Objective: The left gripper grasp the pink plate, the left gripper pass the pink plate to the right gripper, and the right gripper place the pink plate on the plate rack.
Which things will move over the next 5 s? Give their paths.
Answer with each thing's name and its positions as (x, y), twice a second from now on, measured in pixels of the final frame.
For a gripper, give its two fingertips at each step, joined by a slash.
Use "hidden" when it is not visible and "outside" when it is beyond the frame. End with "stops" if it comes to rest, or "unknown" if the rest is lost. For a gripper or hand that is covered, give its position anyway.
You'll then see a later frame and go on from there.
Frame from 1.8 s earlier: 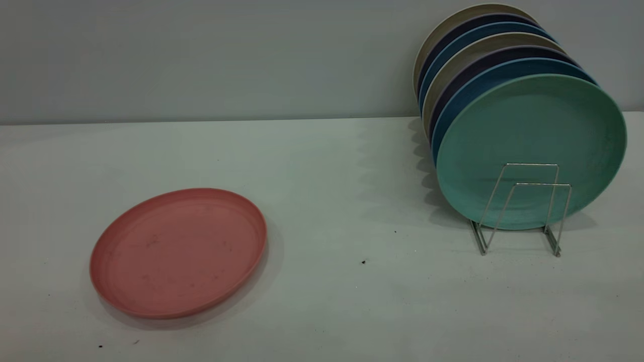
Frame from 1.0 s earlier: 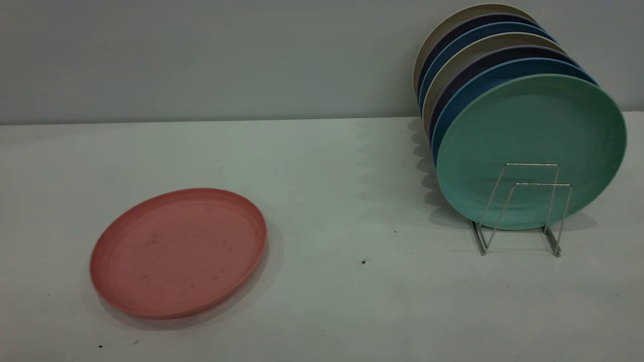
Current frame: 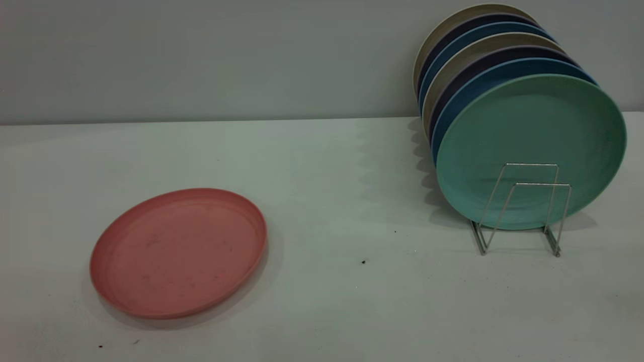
pink plate: (178, 252) (178, 252) (178, 252) (178, 252) (178, 252) (182, 251) (191, 249) (218, 227) (258, 197) (340, 196) (389, 195)
robot's left gripper: outside outside (23, 183)/(58, 157) (42, 238)/(71, 209) (73, 285)/(99, 256) (93, 274)/(110, 254) (109, 277)/(116, 266) (115, 254)/(116, 253) (176, 211)/(177, 210) (254, 211)/(255, 210) (295, 196)/(296, 196)
robot's right gripper: outside outside (632, 85)/outside (563, 104)/(595, 105) (560, 116)/(592, 117) (562, 114)/(595, 116) (562, 112)/(595, 114) (548, 110)/(578, 114) (503, 136)/(525, 147) (478, 152)/(493, 163) (479, 149)/(493, 160)

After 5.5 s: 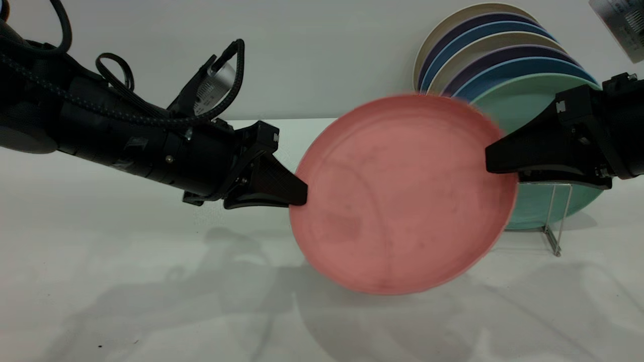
pink plate: (404, 194) (422, 190) (429, 186) (430, 187) (435, 196) (454, 227) (523, 212) (552, 170) (564, 125) (575, 80) (560, 78)
robot's left gripper: (304, 195)/(305, 194) (315, 193)/(316, 193) (320, 191)/(321, 190) (323, 188)/(326, 186) (324, 203)/(347, 183) (217, 231)/(235, 208) (165, 218)/(185, 193) (163, 219)/(184, 194) stops
robot's right gripper: (490, 160)/(506, 169) (494, 164)/(511, 173) (490, 158)/(499, 165) (499, 169)/(504, 173) (498, 172)/(502, 175) (508, 189)/(512, 191) (553, 140)/(556, 137) (626, 87)/(627, 82) (600, 71)/(600, 64) outside (571, 11)/(571, 5)

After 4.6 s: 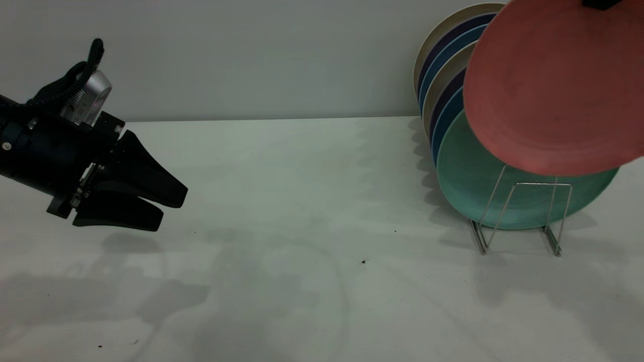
pink plate: (574, 74) (555, 79) (548, 95) (545, 118) (542, 139) (541, 151) (539, 164) (538, 171) stops
robot's left gripper: (159, 219)/(181, 196) (159, 219)/(181, 196) (159, 220)/(181, 197) (158, 220)/(181, 197) (158, 220)/(181, 197) (131, 204)/(160, 186) outside/(26, 150) outside outside outside outside
robot's right gripper: outside (567, 10)/(567, 4) (559, 31)/(559, 25) (546, 63)/(546, 57) (546, 85)/(545, 73) (545, 96)/(558, 62) (628, 67)/outside outside outside outside outside

